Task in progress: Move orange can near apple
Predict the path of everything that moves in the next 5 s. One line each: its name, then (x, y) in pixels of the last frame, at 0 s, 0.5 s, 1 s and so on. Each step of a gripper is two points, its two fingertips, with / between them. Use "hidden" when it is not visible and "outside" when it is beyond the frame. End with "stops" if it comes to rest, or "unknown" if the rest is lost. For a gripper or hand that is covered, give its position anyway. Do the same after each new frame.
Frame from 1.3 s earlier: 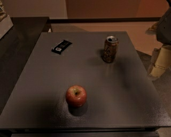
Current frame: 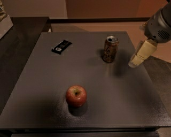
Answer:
orange soda can: (110, 49) (110, 49) (110, 49) (110, 49) (110, 49) (110, 49) (110, 49) (108, 54) (107, 61) (106, 70) (103, 78)
robot gripper: (131, 65)/(140, 28) (121, 62)/(133, 30) (112, 59)/(127, 32) (109, 57)/(122, 35) (106, 54)/(117, 37) (105, 52)/(113, 40) (106, 51)/(111, 41) (106, 56)/(110, 43) (106, 64)/(109, 49) (106, 74)/(107, 57) (105, 82)/(105, 64)

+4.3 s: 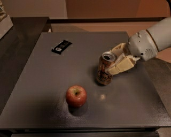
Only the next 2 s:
orange soda can: (106, 68) (104, 76) (103, 79) (102, 79) (102, 80)
robot gripper: (106, 71)/(108, 54) (105, 79)/(106, 61) (106, 86)/(103, 62) (108, 91)/(101, 60) (110, 97)/(99, 57)

